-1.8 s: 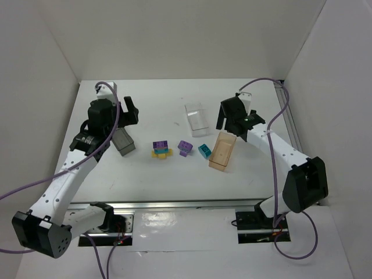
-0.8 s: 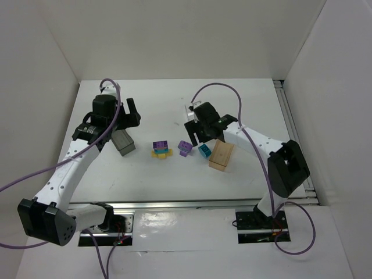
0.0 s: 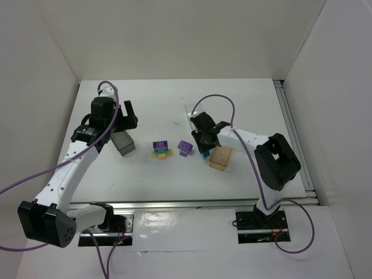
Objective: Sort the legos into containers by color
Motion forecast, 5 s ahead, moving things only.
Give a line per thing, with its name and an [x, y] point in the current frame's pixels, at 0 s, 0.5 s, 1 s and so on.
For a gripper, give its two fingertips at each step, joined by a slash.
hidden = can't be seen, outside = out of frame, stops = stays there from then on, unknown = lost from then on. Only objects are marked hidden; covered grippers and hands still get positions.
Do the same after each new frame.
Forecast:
rounded teal brick: [205, 151] [199, 118] hidden hidden hidden [193, 111] stops
rounded purple brick with blue print: [185, 146] [185, 146] [185, 146] [185, 146] [186, 134] [186, 121] [184, 129] [182, 132] [181, 133] [187, 127] [212, 121]
small purple brick: [184, 153] [184, 153] [184, 153] [184, 153] [182, 140] [180, 127] [177, 134] hidden hidden [177, 139] hidden
robot's left gripper: [114, 122]/[135, 119] [112, 123]/[132, 119] [112, 125]/[131, 122] [114, 126]/[133, 123] [114, 126]/[133, 124] [142, 127]/[155, 129] [162, 128]/[172, 137] [170, 133]/[179, 144] [169, 135]/[176, 142] [173, 135]/[176, 139] [157, 131]/[161, 133]
robot's right gripper: [202, 150]/[206, 148] [198, 117]/[205, 115] [188, 120]/[201, 116] [179, 142]/[190, 133] [184, 148]/[189, 144] [185, 127]/[191, 124] [183, 132]/[188, 131] [180, 136]/[184, 136] [178, 136]/[182, 136] [181, 133]/[185, 135] [207, 121]/[213, 123]

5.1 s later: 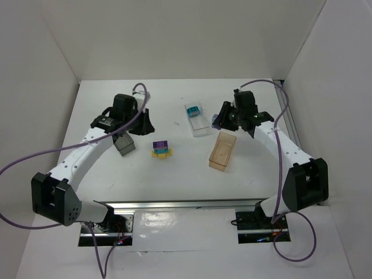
rounded purple brick with blue print: [217, 121] [224, 147] [222, 153] [223, 149] [224, 149] [223, 149] [225, 147] hidden hidden hidden hidden
small purple brick: hidden [169, 124] [211, 146] [220, 155] stops
robot's left gripper: [146, 128]/[150, 129] [161, 123]/[165, 124] [211, 143]/[215, 145] [207, 135]/[223, 142] [134, 121]/[150, 119] [128, 124]/[142, 121] [130, 124]/[143, 121] [130, 127]/[143, 124] [120, 131]/[133, 127] [118, 131]/[131, 128] [115, 131]/[128, 127]
robot's right gripper: [214, 123]/[220, 126] [220, 139]/[236, 144] [241, 124]/[257, 132] [247, 125]/[264, 134] [206, 140]/[220, 140] [214, 147]/[219, 147] [212, 132]/[218, 133] [181, 148]/[197, 144] [160, 149]/[172, 136] [159, 149]/[166, 136] [160, 148]/[163, 141]

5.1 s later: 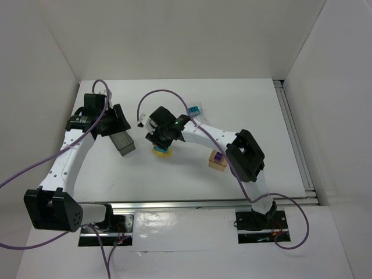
purple brick with orange print: hidden hidden [186, 135] [186, 138] [196, 134] [200, 132] [202, 130] [201, 132] [200, 135] stops
small teal brick: hidden hidden [181, 140] [182, 143] [191, 138] [195, 136] [196, 134] [196, 135] [195, 138] [194, 141] [194, 142]
long teal brick: [161, 149] [169, 146] [178, 143] [178, 146] [174, 138] [168, 135] [162, 139] [157, 144] stops
long yellow plate: [162, 152] [166, 150] [171, 149] [172, 153] [168, 144] [164, 141] [160, 144] [157, 148] stops
small yellow brick: [160, 154] [167, 151] [174, 149] [173, 152] [169, 144] [166, 140] [161, 143] [157, 150] [156, 153] stops
robot's left gripper: [115, 131]/[128, 127] [135, 125]/[149, 126] [166, 120]/[171, 131] [179, 139]/[180, 148] [175, 135]/[176, 136] [171, 128]/[172, 129] [157, 137]/[160, 137] [157, 118]/[173, 120] [184, 136]/[188, 142] [192, 135]/[195, 141] [194, 137]/[194, 137]
robot's right gripper: [160, 148]/[163, 141] [186, 129]/[190, 126] [185, 138]/[186, 135] [184, 141]/[185, 139] [191, 137]/[193, 134] [198, 134]/[202, 133] [200, 132]/[204, 131] [200, 133]/[204, 132] [198, 137]/[201, 136] stops

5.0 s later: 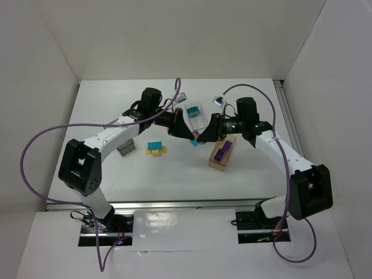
purple brick with orange print: [198, 137] [197, 135] [208, 135] [223, 135] [228, 136] hidden hidden hidden hidden hidden hidden
small teal brick: [194, 142] hidden hidden [196, 116] [197, 114] [196, 119] hidden [195, 120] [195, 120] [195, 120] hidden
long teal brick: [155, 146] [155, 146] [155, 146] [155, 146] [155, 146] [155, 146] [155, 146] [155, 146] [155, 146] hidden [164, 141]
small yellow brick: [156, 153] [156, 153] [156, 153] [156, 153] [156, 153] [156, 153] [156, 153] [156, 153] [155, 152] [155, 150] [161, 147]
robot's left gripper: [194, 137]/[194, 137] [194, 137]/[196, 142] [194, 138]/[194, 139] [191, 128]/[192, 129] [188, 116]/[200, 116] [174, 116]/[191, 116] [123, 130]/[141, 126] [105, 129]/[122, 122] [108, 133]/[124, 127] [109, 134]/[124, 129] [131, 133]/[144, 130]
robot's right gripper: [197, 139]/[199, 138] [195, 136]/[198, 135] [196, 134]/[199, 133] [222, 127]/[228, 129] [225, 140]/[232, 143] [213, 139]/[225, 141] [162, 152]/[174, 141] [156, 153]/[164, 139] [154, 150]/[160, 139] [152, 147]/[156, 141] [176, 126]/[179, 123]

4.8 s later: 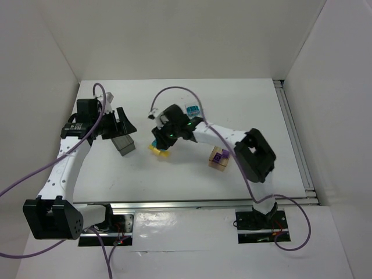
long teal brick: [159, 145] [171, 136] [175, 132] [173, 132] [175, 131] [182, 126] [186, 124] [184, 125] stops
long yellow plate: [159, 151] [167, 142] [171, 138] [170, 139] [169, 139] [152, 134] [123, 133] [118, 138] [120, 140] [121, 140] hidden
small yellow brick: [156, 151] [167, 141] [171, 137] [169, 138] [171, 137] [178, 131] [181, 128] [179, 129] [178, 128] [177, 124] hidden
robot's left gripper: [120, 133]/[134, 130] [142, 129]/[152, 125] [153, 129]/[161, 123] [159, 132]/[164, 128] [164, 133]/[164, 133] [149, 129]/[149, 129] [111, 128]/[111, 128] [107, 132]/[119, 121] [154, 119]/[161, 120] [164, 115]/[177, 125] [168, 121]/[180, 131]
robot's right gripper: [158, 147]/[161, 142] [176, 131]/[179, 128] [171, 133]/[175, 130] [172, 134]/[176, 130] [172, 135]/[176, 131] [181, 127]/[187, 124] [184, 124]/[190, 122] [183, 125]/[189, 122] [181, 125]/[185, 123] [179, 122]/[183, 122] [178, 124]/[181, 125]

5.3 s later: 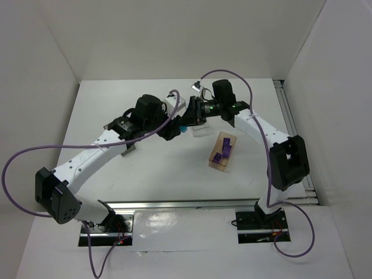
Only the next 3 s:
long teal brick: [181, 125] [182, 124] [195, 114] [198, 116] [199, 117] [197, 116] [199, 128]
robot's left gripper: [170, 123]/[179, 131] [174, 125]/[177, 129] [146, 122]/[150, 124] [118, 136]/[123, 135] [110, 137]/[129, 131] [108, 116]/[128, 110] [107, 120]/[128, 115]
robot's right gripper: [177, 124]/[180, 125] [178, 123]/[181, 124] [193, 112]/[197, 113] [196, 115]/[200, 116] [198, 116]/[203, 117] [193, 114]/[199, 114] [213, 100]/[232, 104]

